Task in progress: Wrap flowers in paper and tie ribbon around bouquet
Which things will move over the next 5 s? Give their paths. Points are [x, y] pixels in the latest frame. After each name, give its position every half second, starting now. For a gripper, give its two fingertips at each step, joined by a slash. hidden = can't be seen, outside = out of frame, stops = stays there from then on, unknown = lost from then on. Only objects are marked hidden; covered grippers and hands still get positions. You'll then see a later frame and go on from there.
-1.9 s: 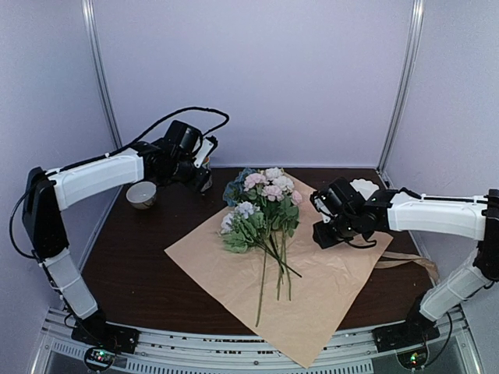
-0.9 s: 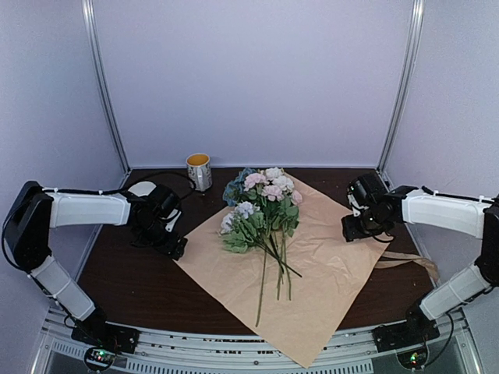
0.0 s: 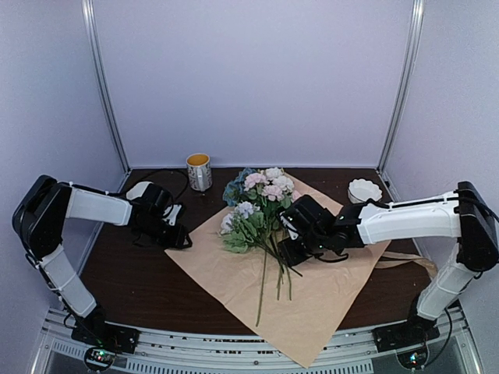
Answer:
lavender flower bunch: [248, 232] [247, 232] [247, 231] [249, 229] [248, 228] [243, 227] [242, 227] [240, 222] [240, 187] [236, 210] [246, 212]
blue long-stemmed flower: [246, 209] [246, 209] [246, 207] [248, 206] [247, 207] [244, 207] [244, 207] [244, 207] [244, 207] [246, 207] [257, 203]
robot's right gripper: [279, 255]/[294, 247] [252, 274]/[260, 264] [264, 276]/[270, 268] [267, 268]/[275, 258] [297, 248]/[305, 242] [283, 268]/[289, 262] [269, 260]/[280, 249] [274, 262]/[275, 261] [245, 229]/[246, 229] [250, 250]/[252, 250] [267, 251]/[269, 250]

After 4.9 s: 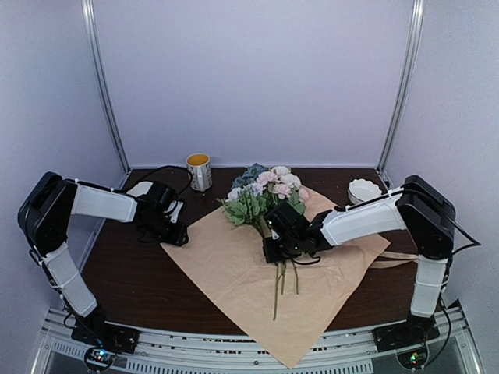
lavender flower bunch: [247, 211] [240, 219] stops
robot's left gripper: [176, 239]/[187, 241] [173, 239]/[187, 242] [190, 220]/[206, 233] [241, 293]/[233, 319] [247, 300]/[233, 326] [252, 305]/[238, 326] [241, 314]/[241, 314] [241, 308]/[241, 308] [241, 309]/[241, 310] [238, 291]/[231, 311] [244, 285]/[242, 297]
robot's right gripper: [268, 252]/[269, 252] [263, 240]/[274, 238] [287, 273]/[299, 264] [315, 298]/[330, 287] [322, 321]/[336, 313] [303, 325]/[315, 320] [304, 316]/[314, 307] [302, 346]/[297, 322] [293, 338]/[288, 325] [295, 327]/[295, 327] [298, 330]/[297, 329]

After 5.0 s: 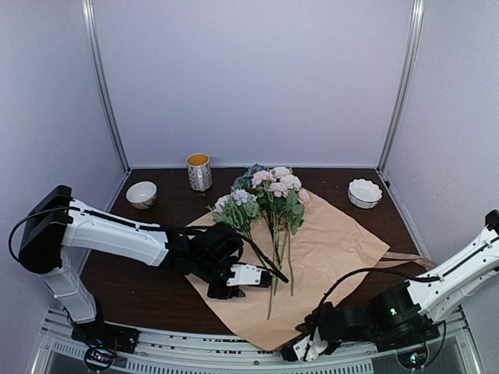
robot's left gripper: [245, 284]/[244, 295] [238, 288]/[235, 303] [246, 300]/[239, 325] [249, 299]/[243, 323] [248, 297]/[244, 321] [253, 290]/[250, 310] [261, 300]/[257, 315] [258, 304]/[253, 317] stops
robot's right gripper: [298, 330]/[297, 329] [296, 322]/[296, 321] [295, 307]/[295, 307] [298, 295]/[298, 294] [304, 304]/[304, 303] [303, 298]/[303, 298] [307, 300]/[307, 300] [317, 290]/[323, 286] [312, 310]/[313, 310] [335, 308]/[335, 308] [325, 304]/[325, 304]

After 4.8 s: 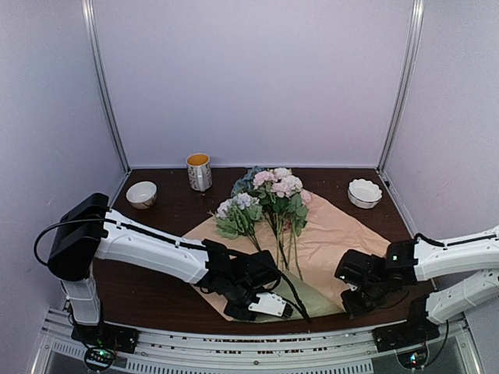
robot's left gripper: [258, 304]/[253, 317] [257, 304]/[252, 317] [265, 290]/[264, 296] [294, 308]/[292, 311] [277, 319]/[274, 322] [257, 319]/[256, 321] [243, 319]/[241, 321] [231, 321]/[230, 324] [233, 280]/[232, 283] [260, 276]/[260, 281] [276, 266]/[276, 270]
robot's right gripper: [348, 311]/[349, 311] [318, 314]/[318, 314] stops

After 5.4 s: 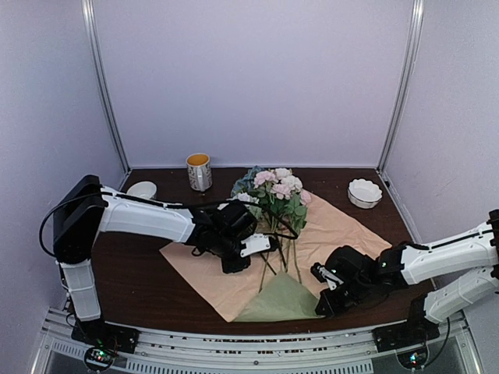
robot's left gripper: [248, 261]/[249, 265] [270, 272]/[270, 276] [260, 255]/[262, 262] [258, 308]/[256, 315] [258, 306]/[257, 314] [249, 298]/[249, 311] [190, 229]/[224, 247] [135, 252]/[164, 250] [154, 254]/[182, 255] [152, 256]/[179, 258] [157, 253]/[182, 252]
robot's right gripper: [318, 311]/[318, 311] [315, 305]/[316, 305] [317, 304]/[317, 304] [325, 305]/[325, 305] [297, 292]/[297, 292] [280, 304]/[281, 304] stops

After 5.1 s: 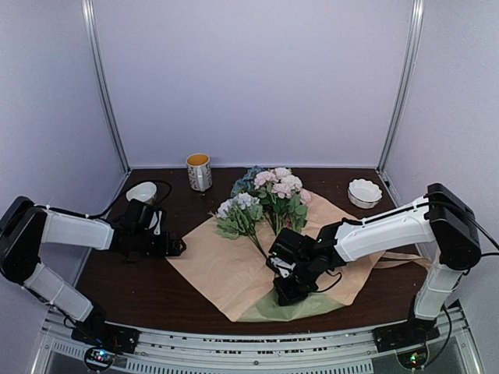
peach and green wrapping paper: [278, 255] [278, 255] [279, 255] [280, 255] [290, 254] [304, 252] [303, 251] [302, 249] [302, 252] [298, 255] [293, 257]
lavender flower bunch: [242, 222] [242, 222] [242, 222] [242, 222] [249, 220] [256, 218] hidden hidden hidden hidden [248, 223]
robot's left gripper: [162, 249]/[186, 247] [179, 252]/[194, 249] [188, 251]/[191, 250] [190, 251]/[190, 251] [202, 234]/[202, 234] [245, 202]/[245, 202] [266, 196]/[266, 196] [270, 200]/[270, 200] [271, 198]/[271, 198] [253, 215]/[253, 215] [192, 233]/[214, 238]
robot's right gripper: [281, 303]/[281, 302] [278, 297]/[278, 297] [277, 299]/[277, 299] [267, 301]/[268, 301] [269, 305]/[269, 305] [263, 305]/[264, 304] [268, 295]/[269, 295] [286, 268]/[289, 268] [289, 262]/[298, 261] [310, 279]/[320, 277] [299, 305]/[307, 301]

